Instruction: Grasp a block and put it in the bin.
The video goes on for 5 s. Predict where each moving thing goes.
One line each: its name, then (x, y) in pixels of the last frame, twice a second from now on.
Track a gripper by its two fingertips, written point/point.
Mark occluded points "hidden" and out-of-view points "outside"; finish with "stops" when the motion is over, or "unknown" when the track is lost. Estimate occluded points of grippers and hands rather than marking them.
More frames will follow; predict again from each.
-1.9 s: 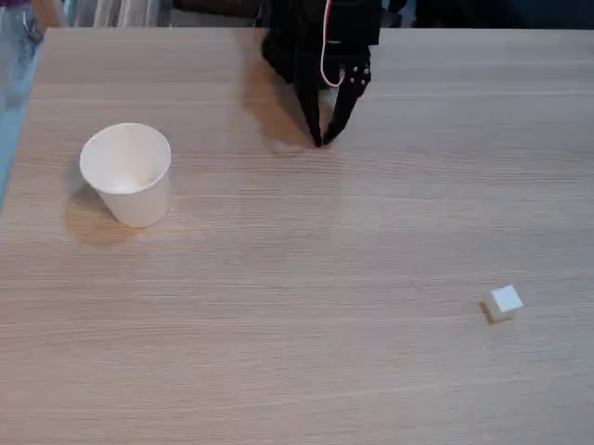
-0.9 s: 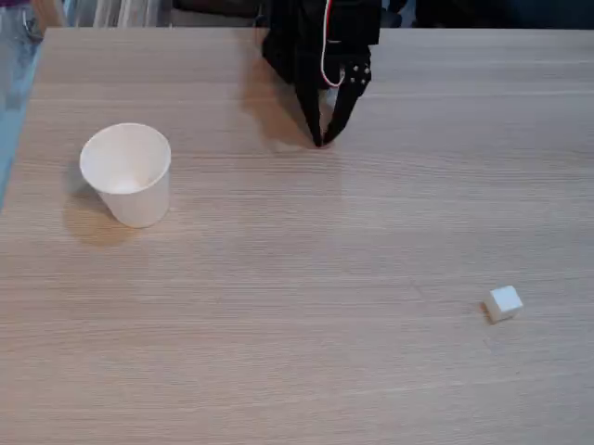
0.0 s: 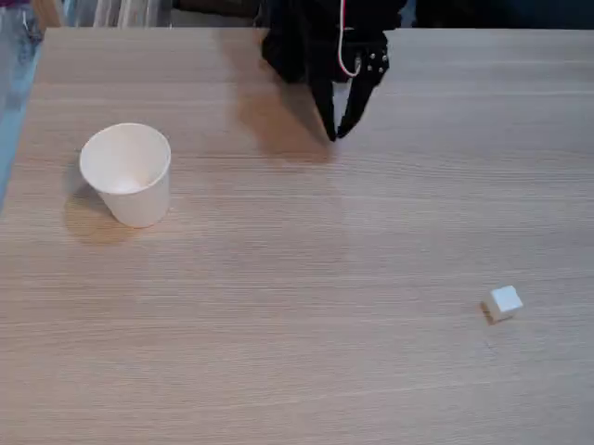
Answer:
gripper: (339, 141)/(339, 141) (379, 155)/(379, 155) (408, 169)/(452, 159) (420, 186)/(471, 172) (439, 207)/(493, 195) (440, 227)/(496, 216) (446, 249)/(503, 239) (456, 275)/(512, 262) (473, 291)/(529, 277) (485, 305)/(541, 291) (488, 320)/(543, 307)

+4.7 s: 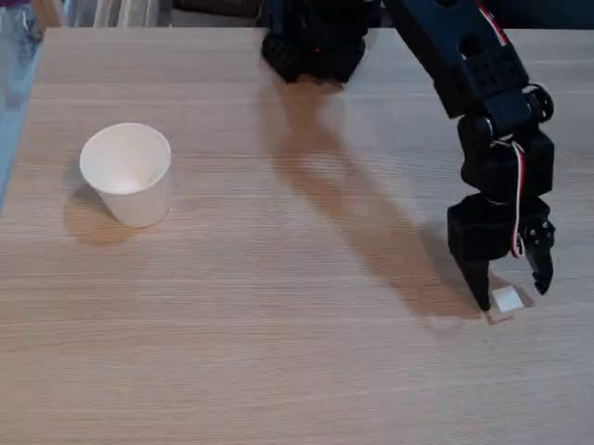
small white block: (504, 303) (504, 303) (504, 303) (497, 304) (484, 305) (465, 273) (386, 229) (247, 190) (146, 150) (125, 141) (135, 179)
gripper: (488, 312)/(543, 298) (487, 324)/(538, 313) (475, 318)/(527, 311) (470, 314)/(509, 310) (471, 313)/(491, 311) (472, 296)/(493, 292) (370, 237)/(391, 236) (239, 201)/(259, 206) (134, 153)/(151, 163) (118, 146)/(134, 155) (119, 147)/(163, 174)

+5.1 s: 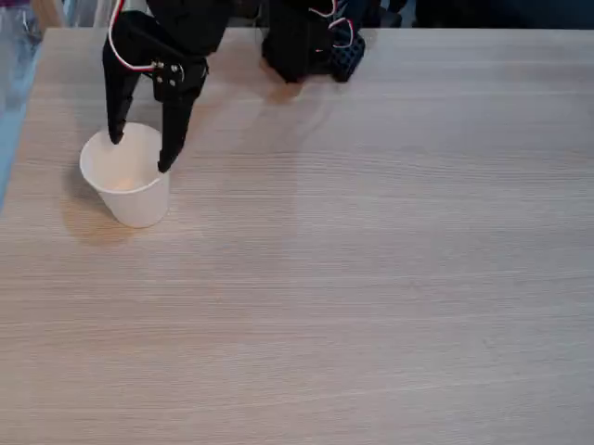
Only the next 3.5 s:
gripper: (118, 147)/(165, 176) (119, 149)/(149, 167) (203, 146)/(204, 147) (316, 148)/(316, 148) (331, 154)/(331, 154) (330, 144)/(330, 144) stops

